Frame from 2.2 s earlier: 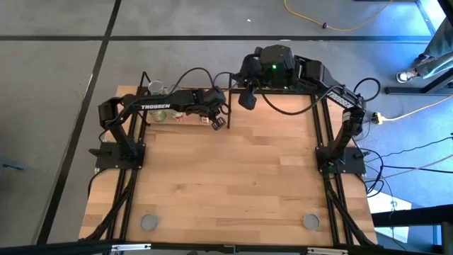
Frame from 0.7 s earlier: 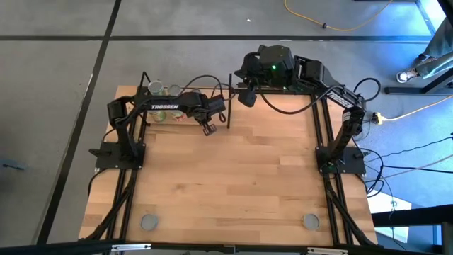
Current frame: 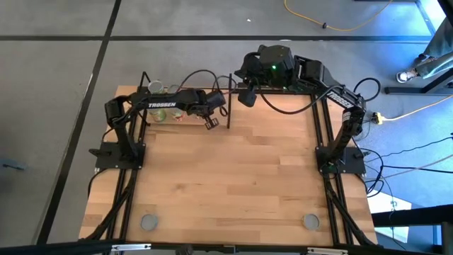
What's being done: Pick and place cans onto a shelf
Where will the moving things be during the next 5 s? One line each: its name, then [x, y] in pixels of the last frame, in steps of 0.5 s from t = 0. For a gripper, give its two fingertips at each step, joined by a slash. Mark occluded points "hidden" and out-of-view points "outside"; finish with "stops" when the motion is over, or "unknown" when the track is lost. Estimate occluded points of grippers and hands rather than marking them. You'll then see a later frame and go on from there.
robot's left gripper: [209, 110]/[209, 110] [208, 112]/[208, 112] [196, 107]/[196, 107] [197, 108]/[197, 108] [196, 108]/[196, 108] [197, 111]/[197, 111] [193, 113]/[193, 113] [196, 115]/[196, 115] [188, 125]/[188, 125] [165, 151]/[165, 151] [160, 161]/[160, 163]
robot's right gripper: [235, 73]/[235, 73] [235, 73]/[235, 73] [235, 73]/[235, 73] [235, 73]/[235, 73] [235, 73]/[235, 73] [235, 73]/[235, 73] [235, 73]/[235, 73] [240, 76]/[240, 76] [258, 111]/[258, 111] [258, 126]/[258, 126] [258, 126]/[258, 126]

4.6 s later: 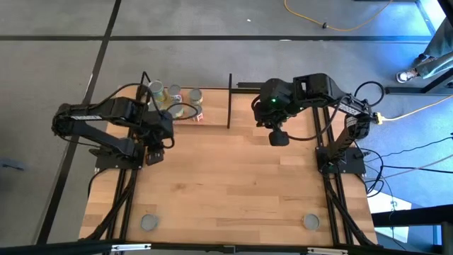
robot's left gripper: [164, 154]/[164, 154] [158, 163]/[159, 165] [151, 176]/[150, 179] [152, 197]/[151, 200] [151, 210]/[151, 213] stops

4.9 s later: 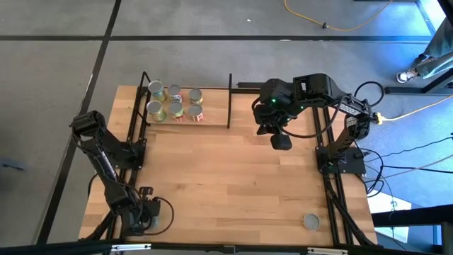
short silver-topped can: [149, 222] hidden hidden hidden hidden [205, 170] [205, 170] [205, 170] [205, 170] hidden hidden
robot's left gripper: [151, 213]/[151, 216] [162, 213]/[162, 213] [186, 188]/[186, 188] [198, 166]/[198, 166] [202, 162]/[203, 164] [207, 160]/[208, 162] [199, 142]/[200, 145] [182, 144]/[183, 147] [172, 146]/[173, 149] stops
robot's right gripper: [258, 134]/[258, 134] [258, 134]/[258, 134] [257, 132]/[257, 132] [258, 138]/[258, 137] [259, 141]/[259, 141] [257, 141]/[257, 140] [255, 152]/[255, 152] [235, 160]/[234, 159] [220, 170]/[218, 165] [209, 178]/[207, 173] [208, 181]/[206, 176]

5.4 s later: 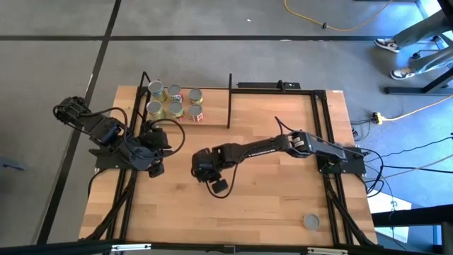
robot's right gripper: [206, 178]/[204, 173] [206, 178]/[204, 173] [207, 178]/[205, 174] [205, 172]/[205, 171] [202, 168]/[202, 168] [205, 165]/[205, 164] [208, 152]/[208, 152] [206, 124]/[206, 124] [210, 103]/[210, 103] [209, 104]/[209, 104] [208, 108]/[208, 108]

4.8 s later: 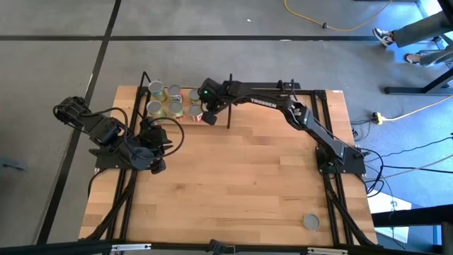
robot's left gripper: [172, 143]/[173, 146] [172, 143]/[173, 146] [172, 143]/[173, 146] [172, 143]/[172, 146] [172, 143]/[172, 146] [171, 143]/[172, 146] [171, 138]/[172, 141] [178, 121]/[179, 124] [205, 108]/[205, 111] [211, 117]/[211, 119] [211, 118]/[211, 121]
robot's right gripper: [209, 108]/[209, 107] [208, 110]/[208, 109] [208, 111]/[208, 110] [208, 111]/[208, 110] [206, 114]/[207, 112] [207, 118]/[207, 118] [205, 116]/[205, 116] [217, 101]/[217, 101] [258, 76]/[258, 76] [265, 68]/[265, 68] [266, 67]/[266, 67]

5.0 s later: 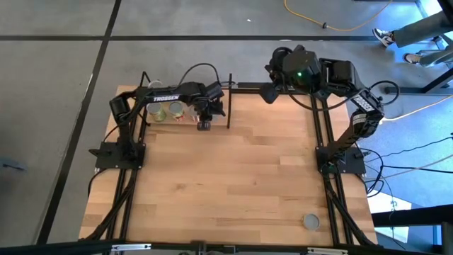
short silver-topped can: [212, 110] [212, 110] [212, 110] [212, 110] hidden hidden hidden hidden hidden [219, 96] [219, 96]
robot's left gripper: [211, 118]/[211, 121] [216, 109]/[215, 112] [211, 108]/[210, 110] [211, 113]/[210, 115] [213, 110]/[212, 112] [215, 105]/[215, 107] [212, 108]/[212, 110] [215, 97]/[215, 100] [214, 98]/[213, 101] [217, 93]/[217, 96] [220, 88]/[220, 91]
robot's right gripper: [266, 67]/[266, 67] [266, 67]/[266, 67] [265, 67]/[265, 67] [263, 69]/[263, 69] [263, 69]/[263, 69] [263, 69]/[263, 69] [263, 69]/[263, 69] [262, 70]/[262, 70] [262, 72]/[262, 72] [266, 76]/[266, 76] [266, 78]/[266, 78]

